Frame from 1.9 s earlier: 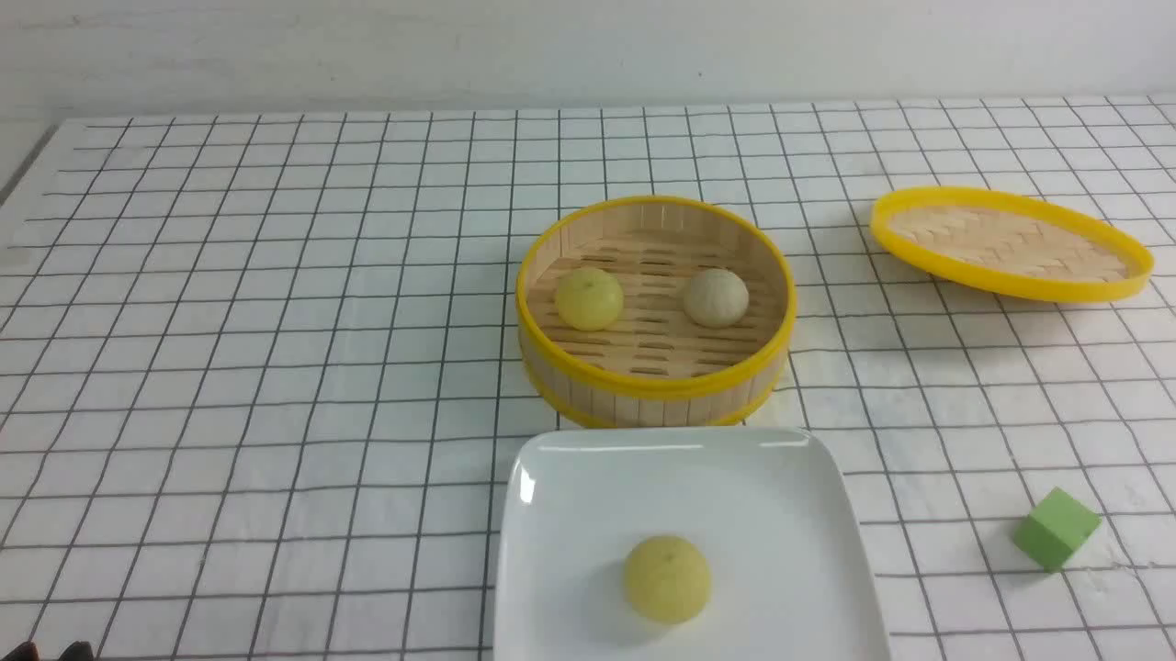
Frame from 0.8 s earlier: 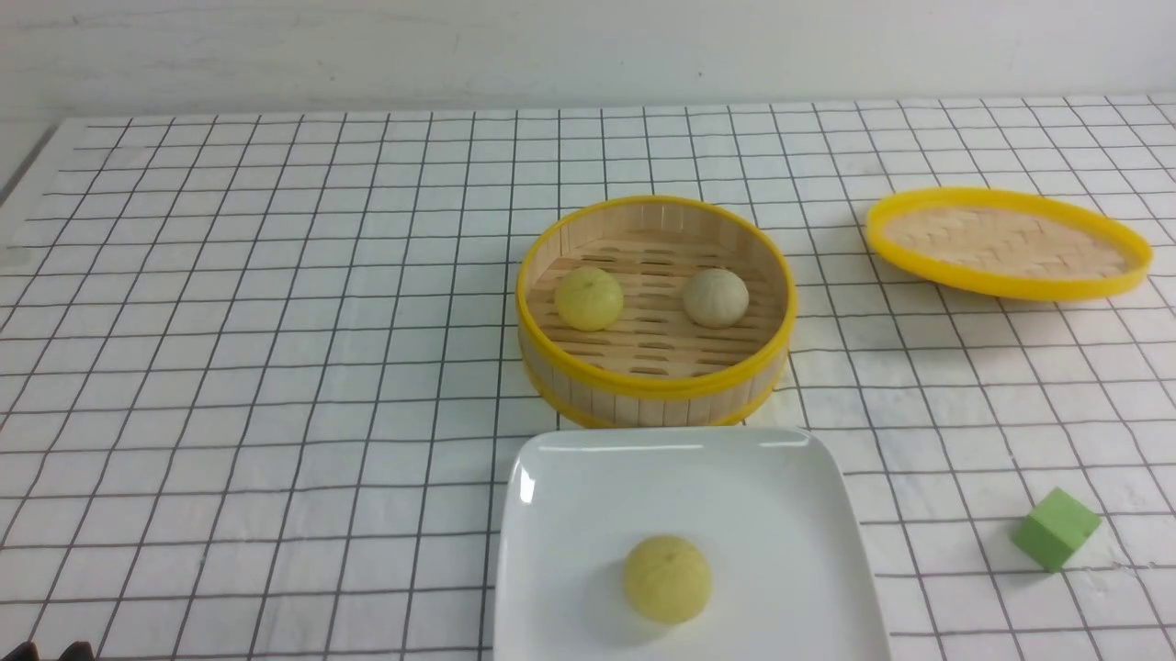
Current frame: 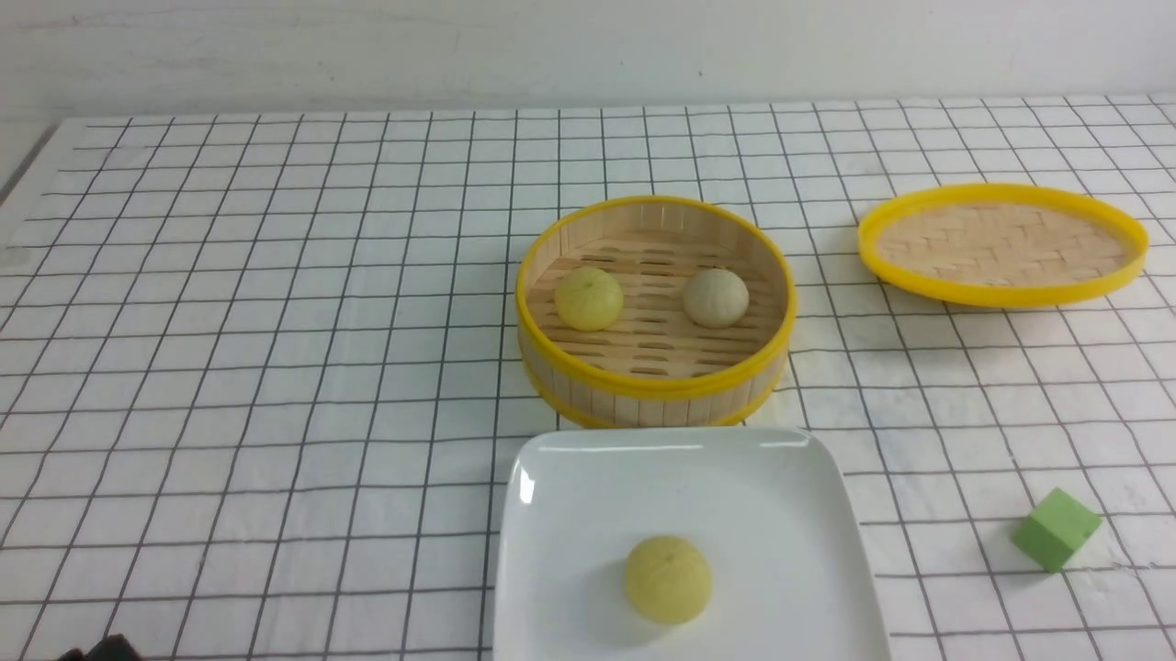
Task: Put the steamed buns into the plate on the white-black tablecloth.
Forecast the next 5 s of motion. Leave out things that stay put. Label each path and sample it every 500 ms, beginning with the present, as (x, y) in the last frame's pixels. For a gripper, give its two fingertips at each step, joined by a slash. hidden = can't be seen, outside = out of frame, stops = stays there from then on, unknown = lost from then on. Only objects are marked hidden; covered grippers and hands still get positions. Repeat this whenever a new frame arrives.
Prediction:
white steamed bun: (715, 297) (715, 297) (715, 297) (715, 297) (715, 297) (787, 324) (829, 463) (803, 572) (791, 568) stops
robot's left gripper: outside outside/(181, 639) (106, 596)/(106, 595) (169, 628)/(170, 628) (164, 631)/(192, 619) (155, 634)/(203, 615) (156, 633)/(203, 614) (157, 624)/(204, 604) (257, 492)/(259, 492) (541, 280)/(573, 277) (554, 274)/(604, 282)
robot's right gripper: outside outside outside (873, 479)/(886, 474) (716, 286)/(756, 274) (717, 289)/(721, 287) (800, 477)/(810, 474) (823, 455)/(880, 432) outside (1157, 549)/(1158, 549) (1139, 533)/(1141, 532)

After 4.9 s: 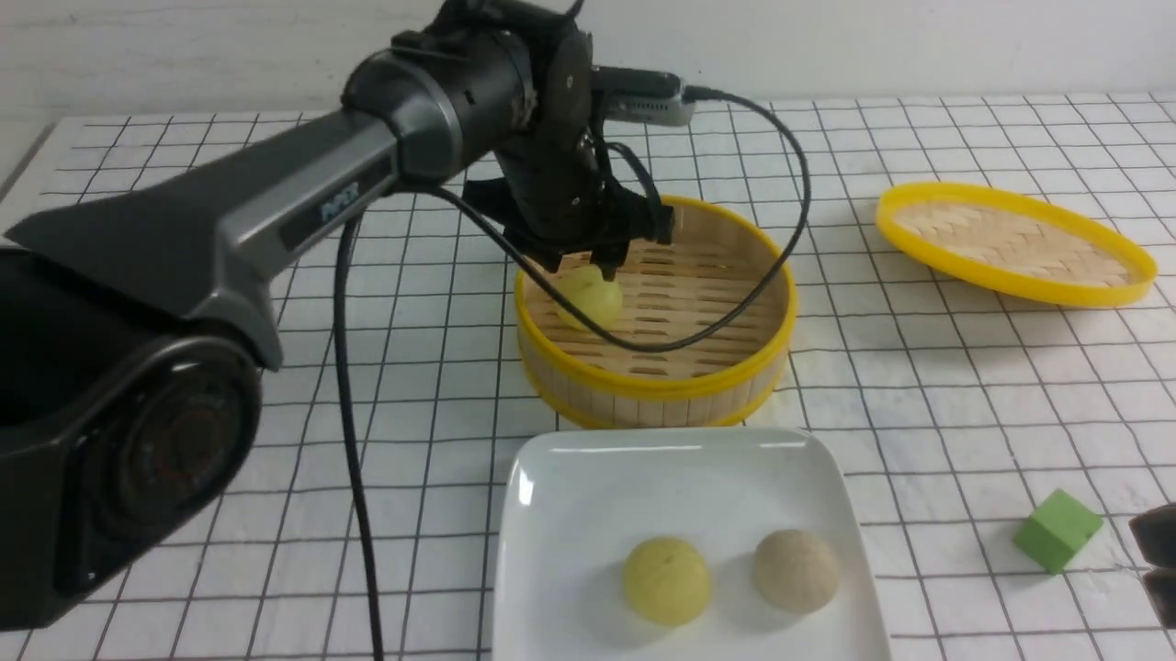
yellow steamed bun: (588, 299) (616, 270) (616, 373) (612, 485) (612, 496) (612, 496) (610, 495) (605, 494) stops
robot's left gripper: (560, 259)/(610, 267) (615, 288)/(619, 288) (543, 224)/(548, 224) (608, 463)/(635, 468) (592, 459)/(647, 470) (591, 460)/(646, 470) (596, 442)/(647, 449) (589, 366)/(589, 366) (570, 329)/(570, 329) (378, 220)/(379, 220) (174, 400)/(177, 401)
robot's right gripper: (1141, 533)/(1143, 533) (1137, 543)/(1141, 542) (1149, 576)/(1154, 574) outside outside outside outside outside outside stops

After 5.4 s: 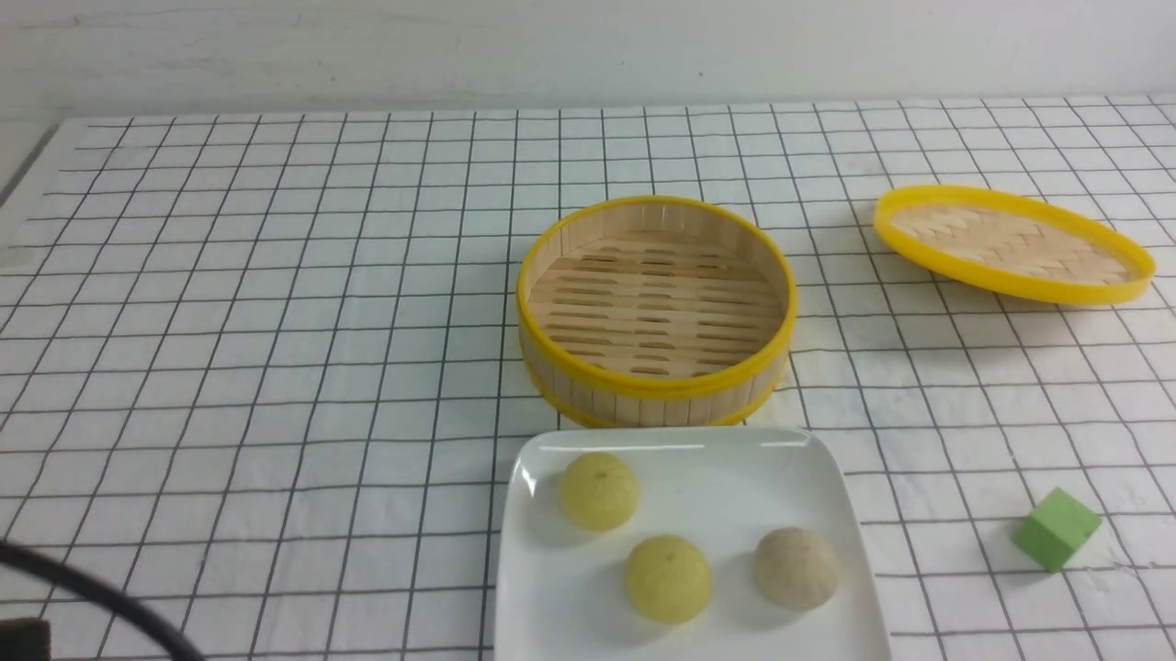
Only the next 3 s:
robot's left gripper: (18, 638)/(21, 639) (201, 531)/(204, 531) (209, 562)/(214, 563) (35, 611)/(47, 610) outside stops

